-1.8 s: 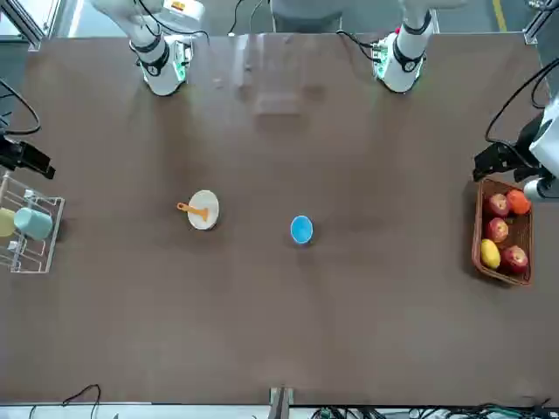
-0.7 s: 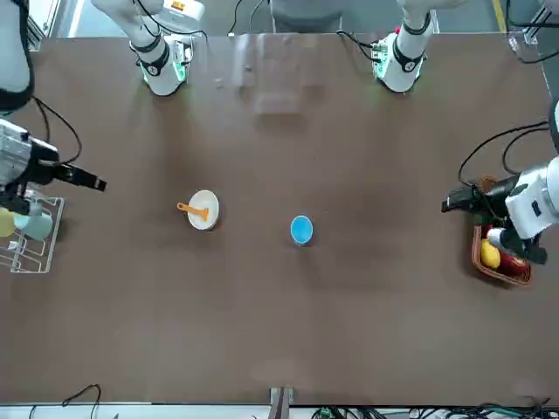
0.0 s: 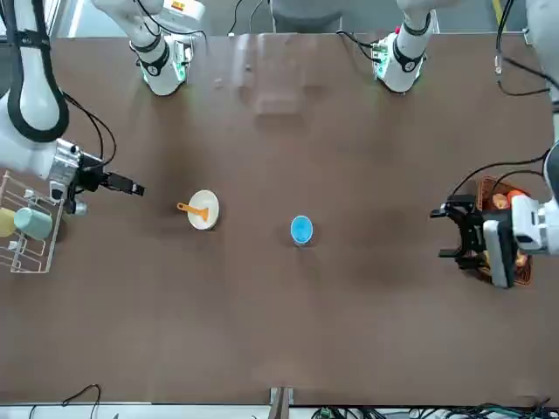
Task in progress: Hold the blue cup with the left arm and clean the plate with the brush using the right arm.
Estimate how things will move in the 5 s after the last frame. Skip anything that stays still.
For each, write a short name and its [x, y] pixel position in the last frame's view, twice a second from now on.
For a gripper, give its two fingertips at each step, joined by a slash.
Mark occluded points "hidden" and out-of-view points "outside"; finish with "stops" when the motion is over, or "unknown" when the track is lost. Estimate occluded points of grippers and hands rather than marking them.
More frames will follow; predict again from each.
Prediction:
left gripper: [142, 194]/[144, 188] [152, 194]/[160, 186] [162, 198]/[171, 188] [171, 202]/[180, 191] [175, 203]/[179, 193] [179, 205]/[184, 195] [183, 207]/[189, 198] [184, 209]/[190, 201] stops
right gripper: [430, 215]/[438, 254] [396, 228]/[394, 268] [367, 225]/[362, 263] [339, 222]/[333, 257] [322, 218]/[316, 253] [315, 217]/[309, 252] [308, 217]/[302, 250] [301, 215]/[296, 248] [297, 216]/[293, 246] stops

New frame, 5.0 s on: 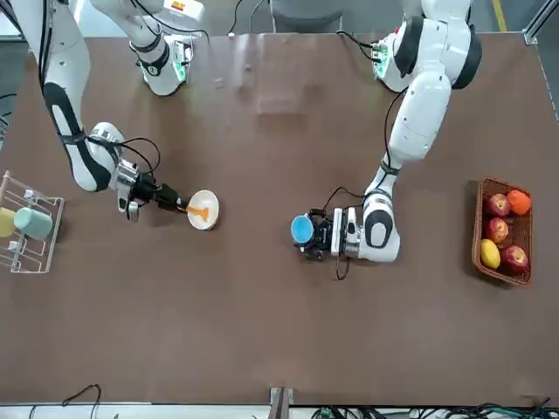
orange brush with white bristles: [198, 212] [198, 212] [198, 212] [198, 212] [198, 212] [199, 212] [198, 208] [210, 200] [227, 194] [244, 187] [263, 186]
left gripper: [184, 211]/[190, 204] [185, 211]/[189, 205] [186, 211]/[189, 206] [187, 210]/[189, 207] [187, 210]/[189, 207] [187, 210]/[189, 207] [185, 207]/[187, 203] [195, 198]/[198, 194] [214, 190]/[217, 186] [234, 182]/[237, 179] [255, 180]/[259, 177]

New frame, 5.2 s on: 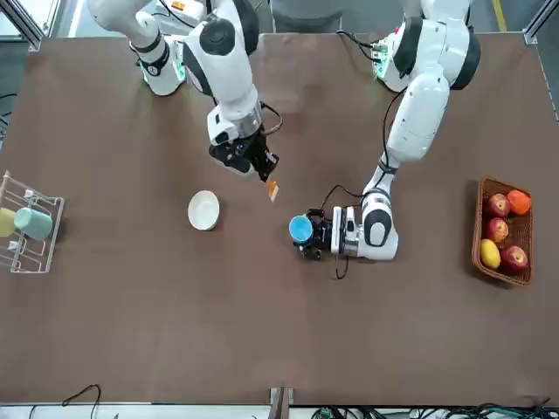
orange brush with white bristles: [271, 187] [292, 191] [296, 203] [300, 214] [296, 223] [295, 224] [296, 224] [299, 221] [300, 219] [299, 221] [296, 223]
left gripper: [264, 181]/[268, 178] [286, 185]/[291, 182] [290, 196]/[294, 193] [293, 206]/[298, 203] [291, 216]/[295, 214] [290, 217]/[295, 216] [291, 218]/[295, 216] [294, 214]/[298, 213] [295, 212]/[300, 210] [294, 214]/[298, 212] [292, 216]/[297, 215]

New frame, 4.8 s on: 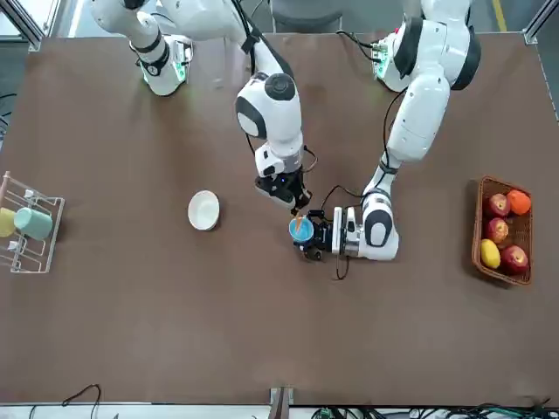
left gripper: [293, 216]/[298, 214] [291, 217]/[295, 216] [291, 219]/[295, 217] [292, 220]/[296, 219] [294, 222]/[298, 220] [296, 223]/[300, 221] [294, 224]/[299, 223] [294, 225]/[298, 223] [295, 226]/[299, 225] [293, 230]/[297, 227] [291, 230]/[297, 227]

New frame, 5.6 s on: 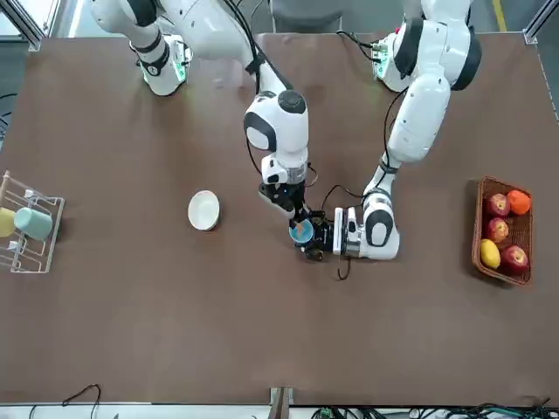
orange brush with white bristles: [300, 229] [300, 227] [300, 224] [282, 219] [265, 214] [240, 213] [211, 211] [192, 212] [186, 211] [183, 209] [185, 204]
left gripper: [293, 226]/[298, 223] [293, 225]/[297, 222] [293, 222]/[298, 218] [274, 218]/[280, 215] [256, 215]/[261, 211] [231, 216]/[236, 211] [200, 218]/[205, 212] [180, 219]/[185, 212] [173, 217]/[177, 210] [169, 214]/[172, 208] [172, 210]/[175, 204]
right gripper: [297, 220]/[295, 246] [297, 220]/[295, 246] [297, 219]/[295, 247] [302, 219]/[299, 249] [307, 219]/[303, 251] [312, 218]/[308, 251] [334, 224]/[332, 258] [370, 222]/[369, 258] [396, 214]/[401, 250] [419, 206]/[432, 241] [434, 211]/[441, 231]

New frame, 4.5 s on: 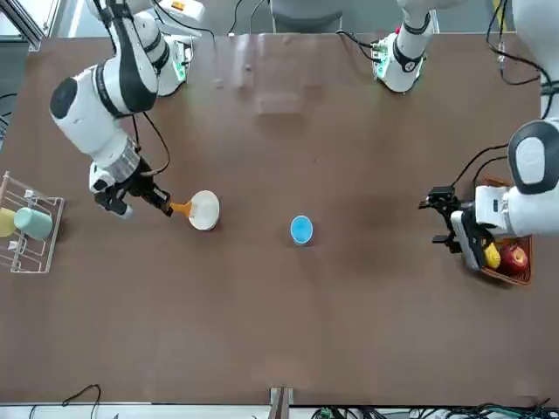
orange brush with white bristles: [183, 209] [185, 204] [188, 201] [187, 203] [190, 208] [192, 209] [194, 209] [196, 210] [199, 212] stops
left gripper: [169, 214]/[172, 208] [172, 210]/[175, 204] [175, 208]/[178, 202] [173, 210]/[176, 204] [176, 214]/[178, 208] [179, 215]/[180, 209] [180, 215]/[182, 209] [182, 215]/[183, 210] stops
right gripper: [419, 206]/[432, 241] [434, 211]/[441, 231] [448, 214]/[449, 221] [456, 205]/[458, 214] [475, 196]/[478, 205] [473, 199]/[477, 207] [468, 196]/[471, 204] [475, 193]/[477, 202] [485, 193]/[488, 202] stops

